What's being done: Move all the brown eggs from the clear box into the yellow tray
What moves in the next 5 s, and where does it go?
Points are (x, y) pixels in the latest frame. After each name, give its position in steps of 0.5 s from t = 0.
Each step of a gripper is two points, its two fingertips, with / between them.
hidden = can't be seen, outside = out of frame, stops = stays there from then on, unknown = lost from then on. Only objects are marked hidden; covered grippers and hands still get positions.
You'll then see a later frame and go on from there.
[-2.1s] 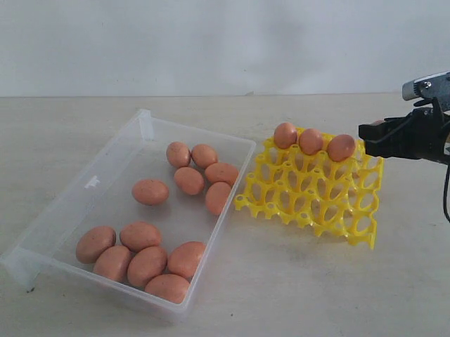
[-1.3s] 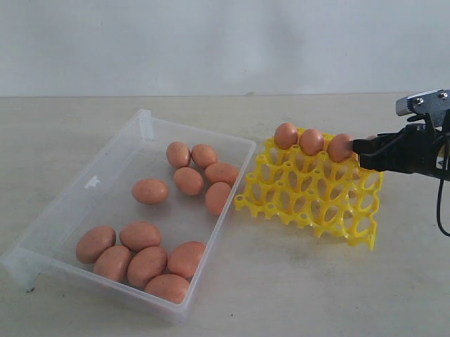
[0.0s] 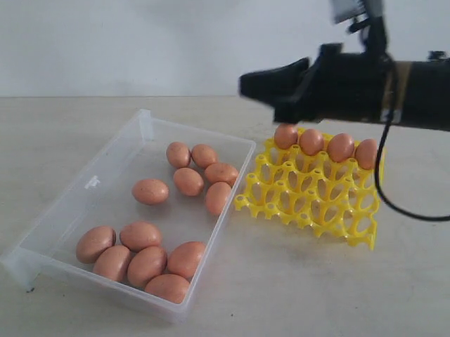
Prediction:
brown egg: (140, 237) (140, 237) (140, 237) (140, 237) (141, 236) (127, 202) (85, 93) (213, 143) (273, 83) (285, 92) (285, 117)
robot's right gripper: (245, 78)/(245, 78) (116, 115)/(116, 115) (141, 226)/(147, 206) (116, 222)/(128, 185) (131, 249)/(144, 210) (135, 247)/(149, 217) outside/(29, 66) (222, 132)/(252, 140) (269, 60)/(284, 65) (260, 116)/(274, 114) (272, 126)/(286, 112)

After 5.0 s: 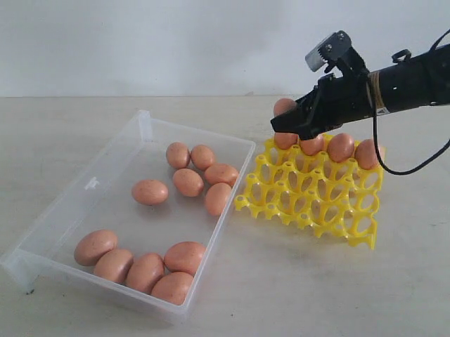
brown egg: (285, 117) (279, 121) (273, 131) (272, 140) (274, 145) (275, 151) (277, 153) stops
brown egg: (150, 192) (150, 192) (150, 192) (150, 192) (150, 192) (150, 192) (150, 192) (150, 192) (150, 192) (150, 192) (159, 183)
robot's right gripper: (272, 126)/(286, 112) (260, 127)/(275, 113) (261, 129)/(277, 119) (261, 148)/(276, 136) (261, 151)/(276, 140) (258, 153)/(276, 139) (252, 136)/(272, 123) (219, 47)/(219, 47) (180, 104)/(180, 104) (145, 199)/(157, 164) (144, 197)/(157, 169)

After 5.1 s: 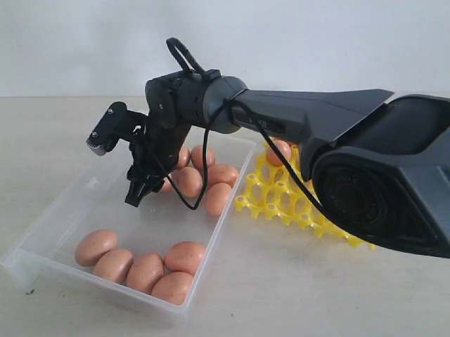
brown egg: (161, 181) (127, 146) (157, 118) (318, 95) (325, 125) (312, 133) (312, 130) (306, 140) (302, 147) hidden (306, 157)
robot's right gripper: (143, 191)/(155, 168) (103, 144)/(129, 131) (137, 115)/(169, 106) (305, 80)/(318, 81) (294, 126)/(311, 116) (299, 121)/(318, 111) (292, 129)/(310, 119) (290, 143)/(307, 135) (281, 150)/(297, 137) (285, 146)/(304, 133) (280, 144)/(307, 127)

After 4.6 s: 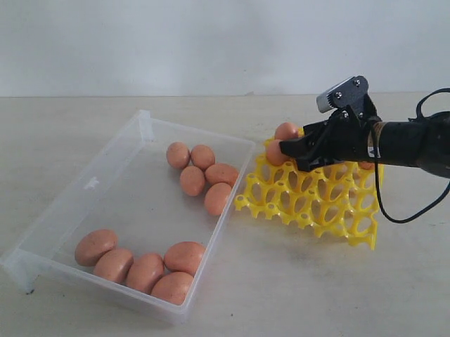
brown egg: (192, 180) (192, 180) (192, 180) (192, 180) (192, 180) (192, 180) (193, 171) (195, 156) (265, 150) (335, 143) (334, 144)
brown egg: (221, 175) (221, 175) (221, 175) (221, 175) (221, 175) (221, 175) (224, 174) (228, 173) (230, 172) stops
robot's right gripper: (282, 147)/(306, 131) (280, 128)/(308, 114) (222, 72)/(223, 72) (203, 112)/(203, 112) (163, 164)/(180, 153) (169, 187)/(197, 167) (178, 187)/(203, 172) (175, 160)/(199, 143) (220, 67)/(254, 52) (348, 124)/(362, 122) (316, 144)/(333, 133)

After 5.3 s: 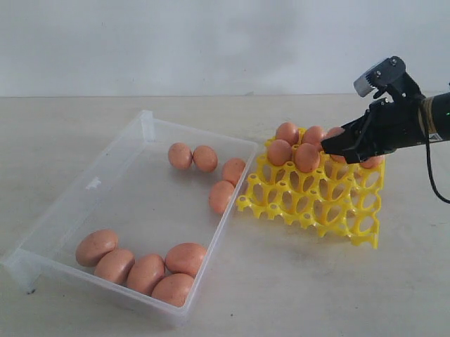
brown egg: (338, 145) (330, 153) (333, 157) (335, 161) (338, 165) stops
robot's right gripper: (323, 146)/(340, 132) (317, 154)/(333, 141) (314, 153)/(335, 137) (295, 105)/(306, 108) (282, 111)/(282, 111) (237, 52)/(237, 52) (207, 166)/(208, 166) (158, 149)/(195, 128) (180, 161)/(217, 144) (193, 163)/(221, 150) (195, 163)/(218, 155)

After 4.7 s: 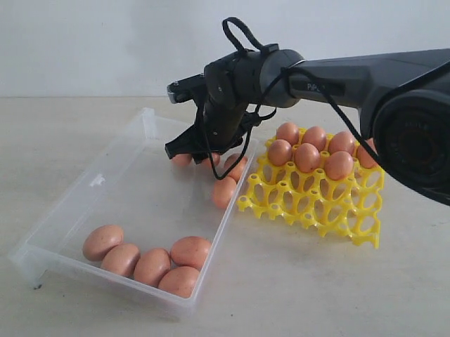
brown egg: (209, 156) (204, 172) (173, 168) (142, 161) hidden (131, 94) (231, 70) (327, 59) (393, 82) (373, 154) (370, 160)
brown egg: (181, 153) hidden hidden (177, 176) (180, 192) (171, 216) (154, 223) (151, 224) (174, 216) (201, 206) (201, 206)
robot's right gripper: (197, 158)/(220, 149) (192, 175)/(216, 168) (173, 195)/(198, 183) (108, 146)/(137, 138) (124, 95)/(158, 93) (68, 92)/(104, 87) (117, 79)/(152, 72) (371, 28)/(395, 39) (375, 90)/(386, 98) (367, 155)/(387, 159) (360, 164)/(379, 165)

